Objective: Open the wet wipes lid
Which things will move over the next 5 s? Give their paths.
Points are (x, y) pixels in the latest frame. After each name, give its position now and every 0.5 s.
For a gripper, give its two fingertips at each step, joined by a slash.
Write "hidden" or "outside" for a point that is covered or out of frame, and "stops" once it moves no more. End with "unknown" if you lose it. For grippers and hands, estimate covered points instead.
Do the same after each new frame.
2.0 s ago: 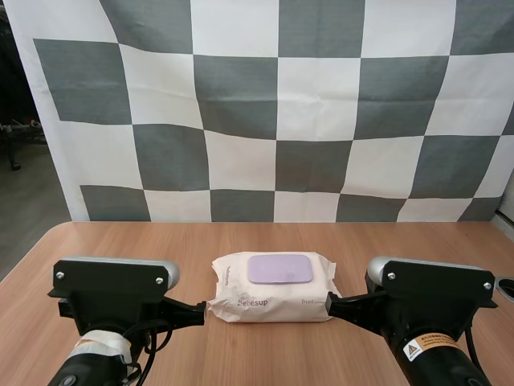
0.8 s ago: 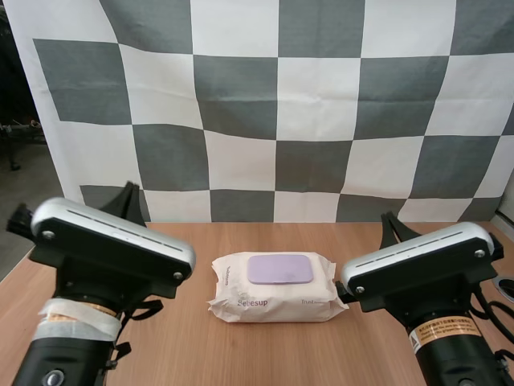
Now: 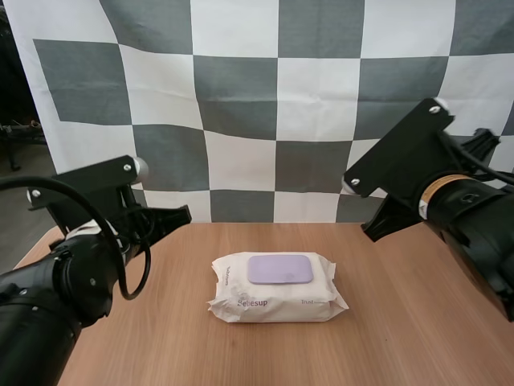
robot's left gripper: (139, 206)/(139, 206) (191, 265)/(191, 265) (214, 256)/(214, 256) (201, 295)/(225, 308) (197, 301)/(215, 321) (214, 291)/(233, 310) (227, 304)/(243, 320) (234, 310)/(238, 313) stops
robot's right gripper: (410, 166)/(410, 166) (336, 223)/(336, 223) (330, 226)/(330, 226) (294, 250)/(307, 228) (284, 268)/(295, 244) (283, 268)/(295, 242) (287, 272)/(297, 247) (290, 290)/(295, 263) (287, 284)/(291, 257) (285, 290)/(288, 264) (281, 270)/(282, 263)

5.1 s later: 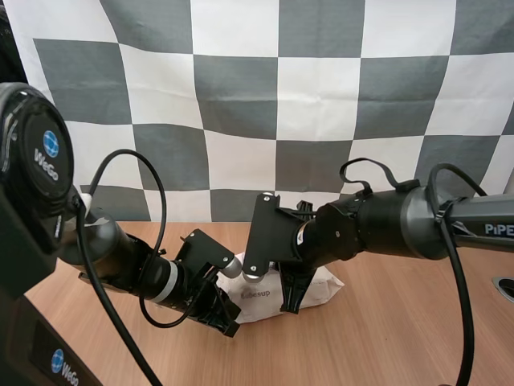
wet wipes pack with purple lid: (275, 284) (271, 280) (272, 280) (271, 279) (269, 276) stops
robot's left gripper: (234, 312)/(237, 315) (237, 313)/(240, 316) (238, 317)/(239, 317) (235, 318)/(235, 319) (201, 254)/(218, 270) (180, 206)/(180, 206) (150, 222)/(150, 222) (142, 256)/(143, 256) (117, 280)/(117, 280) (142, 274)/(142, 274) (149, 275)/(149, 275)
robot's right gripper: (281, 265)/(281, 263) (270, 245)/(270, 245) (268, 225)/(269, 225) (265, 236)/(265, 236) (265, 213)/(272, 201) (330, 190)/(330, 190) (338, 207)/(338, 207) (381, 239)/(381, 239) (367, 269)/(367, 269) (366, 276)/(374, 275) (370, 273)/(377, 275)

